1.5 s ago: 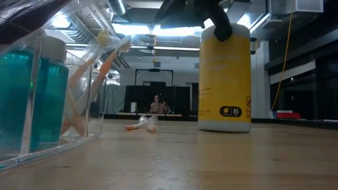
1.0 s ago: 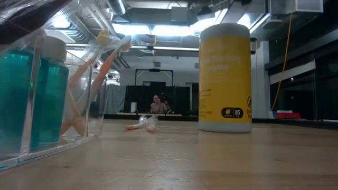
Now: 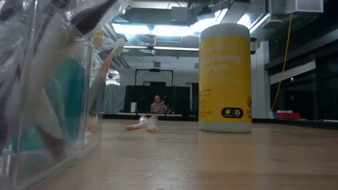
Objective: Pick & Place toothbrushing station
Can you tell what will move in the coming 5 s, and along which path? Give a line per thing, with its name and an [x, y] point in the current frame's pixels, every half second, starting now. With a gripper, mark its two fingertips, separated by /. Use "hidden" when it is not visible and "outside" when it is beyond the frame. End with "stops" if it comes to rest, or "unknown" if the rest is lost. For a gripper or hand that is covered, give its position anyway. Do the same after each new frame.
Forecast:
wrapped orange toothbrush: [138, 124] [138, 124] [138, 124] [138, 124] [138, 124] [138, 124] [138, 124] [138, 124] [139, 123] [142, 123] [146, 65]
left gripper: outside outside outside outside outside [142, 85]/[152, 79] [144, 109]/[160, 104] [145, 114]/[159, 110] [145, 119]/[157, 117] [152, 121]/[155, 121] [157, 66]/[160, 66]

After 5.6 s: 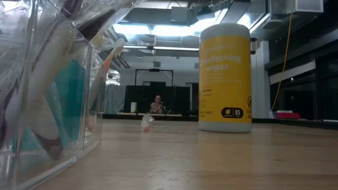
wrapped orange toothbrush: hidden hidden [107, 13] [104, 28] [97, 30] [96, 30] [96, 32] [98, 66] [97, 79] stops
left gripper: outside outside outside outside outside outside outside outside outside [124, 61]/[137, 59] [137, 94]/[153, 91]

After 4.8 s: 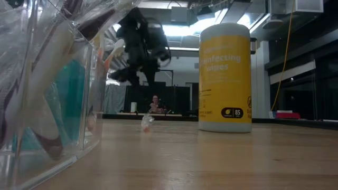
wrapped orange toothbrush: [147, 123] [147, 123] [147, 123] [147, 123] [147, 123] [148, 123] [147, 119] [148, 88] [150, 52] [157, 15] [149, 4]
left gripper: [136, 89]/[152, 86] [139, 102]/[155, 99] [141, 111]/[158, 107] [139, 114]/[155, 112] [140, 117]/[153, 116] [146, 117]/[152, 117] [143, 114]/[147, 113] outside outside outside outside

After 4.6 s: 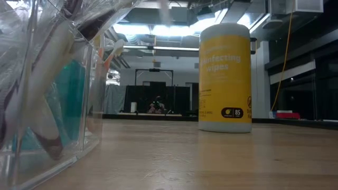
wrapped orange toothbrush: [164, 4] [144, 4] [123, 4] [111, 27] [107, 39] [98, 54] [94, 71] [91, 84] stops

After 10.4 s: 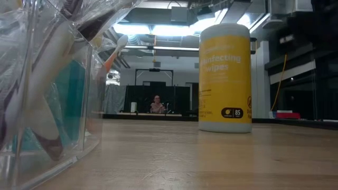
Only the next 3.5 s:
right gripper: [275, 47]/[292, 46] [278, 52]/[290, 52] [268, 45]/[276, 49] [268, 45]/[274, 47] [265, 46]/[270, 48] stops

